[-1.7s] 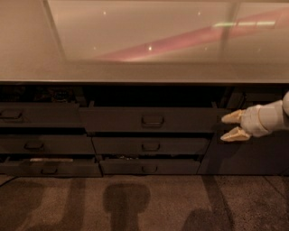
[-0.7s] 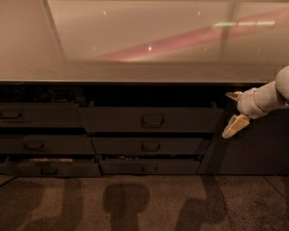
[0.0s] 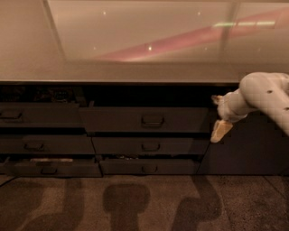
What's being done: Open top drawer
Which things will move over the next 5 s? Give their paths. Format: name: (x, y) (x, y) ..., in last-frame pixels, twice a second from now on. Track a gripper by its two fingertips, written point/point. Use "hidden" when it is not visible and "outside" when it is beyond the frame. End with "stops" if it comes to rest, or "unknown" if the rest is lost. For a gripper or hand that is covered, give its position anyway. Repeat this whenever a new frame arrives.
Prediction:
gray drawer: (152, 114) (152, 114) (152, 114) (152, 114) (152, 114) (152, 115) (152, 116) (152, 117) (152, 119) stops
robot gripper: (212, 97)/(213, 141) (208, 103)/(211, 147) (206, 103)/(210, 146) (204, 101)/(207, 139) (203, 105)/(204, 130) (203, 107)/(203, 127) (203, 108)/(203, 123) (203, 110)/(203, 125) (203, 111)/(204, 128) (203, 113)/(204, 129) (204, 115)/(205, 131)

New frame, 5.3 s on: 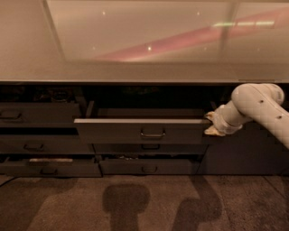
gray drawer: (153, 121) (153, 122) (153, 122) (153, 123) (153, 124) (153, 124) (153, 126) (153, 127) (153, 128) (152, 122) (152, 120)
green chip bag: (141, 88) (141, 89) (141, 89) (141, 90) (141, 91) (141, 91) (141, 94) (141, 95) (140, 96) (141, 89) (141, 86)
robot gripper: (205, 116)/(205, 132) (205, 118)/(206, 134) (205, 117)/(206, 134) (205, 120)/(207, 137) (205, 122)/(207, 138) (206, 122)/(208, 138) (206, 125)/(209, 140) (207, 127)/(209, 141) (206, 128)/(208, 142) (206, 128)/(207, 135) (207, 128)/(208, 131)

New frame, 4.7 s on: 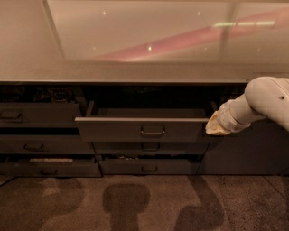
gray drawer: (152, 120) (152, 120) (152, 120) (152, 118) (152, 115) stops
robot gripper: (206, 129)/(207, 132) (208, 127)/(208, 131) (209, 126)/(210, 129) (209, 122)/(210, 126) (205, 116)/(205, 120) (205, 116)/(205, 120) (205, 116)/(205, 120) (205, 113)/(206, 123) (206, 102)/(208, 132) (208, 95)/(210, 136) (208, 98)/(209, 137)

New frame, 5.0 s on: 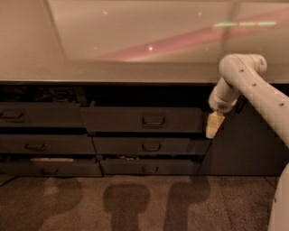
gray drawer: (152, 114) (152, 114) (152, 115) (152, 118) (152, 120) (152, 120) (152, 121) (152, 121) stops
robot gripper: (208, 98)/(209, 137) (207, 102)/(208, 134) (206, 107)/(207, 128) (206, 112)/(207, 125) (206, 114)/(208, 129) (206, 114)/(207, 129) (206, 115)/(207, 130) (206, 117)/(207, 132) (205, 117)/(207, 133) (206, 118)/(207, 134) (207, 120)/(208, 136)

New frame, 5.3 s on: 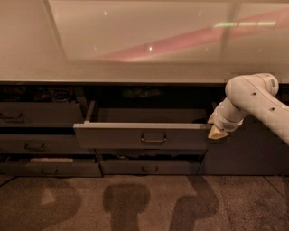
gray drawer: (153, 124) (153, 124) (153, 125) (153, 128) (153, 129) (153, 129) (154, 130) (154, 133) stops
green chip bag: (142, 91) (142, 91) (142, 92) (141, 96) (141, 97) (141, 97) (141, 98) (141, 102) stops
robot gripper: (208, 122)/(209, 137) (208, 122)/(209, 138) (208, 122)/(209, 138) (208, 128)/(210, 145) (209, 129)/(210, 147) (209, 130)/(211, 147) (210, 131)/(211, 148) (211, 127)/(215, 162) (214, 120)/(217, 166) (216, 117)/(218, 163) (215, 128)/(217, 151)

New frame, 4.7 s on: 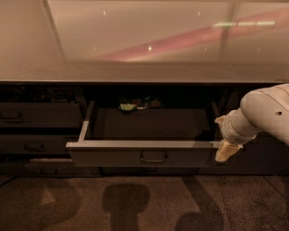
gray drawer: (154, 135) (154, 135) (154, 135) (154, 135) (154, 135) (154, 135) (154, 135) (154, 135) (154, 137) (155, 140) (155, 144)
green chip bag: (140, 104) (140, 104) (140, 104) (140, 104) (140, 104) (140, 104) (140, 104) (140, 104) (141, 106) (141, 109) (140, 111)
robot gripper: (215, 120)/(217, 161) (216, 132)/(217, 146) (216, 136)/(217, 141) (216, 138)/(217, 142) (216, 139)/(217, 143) (217, 138)/(218, 142) (215, 133)/(217, 137) (213, 129)/(214, 133) (205, 135)/(206, 139) (197, 140)/(198, 144) (200, 144)/(202, 148)

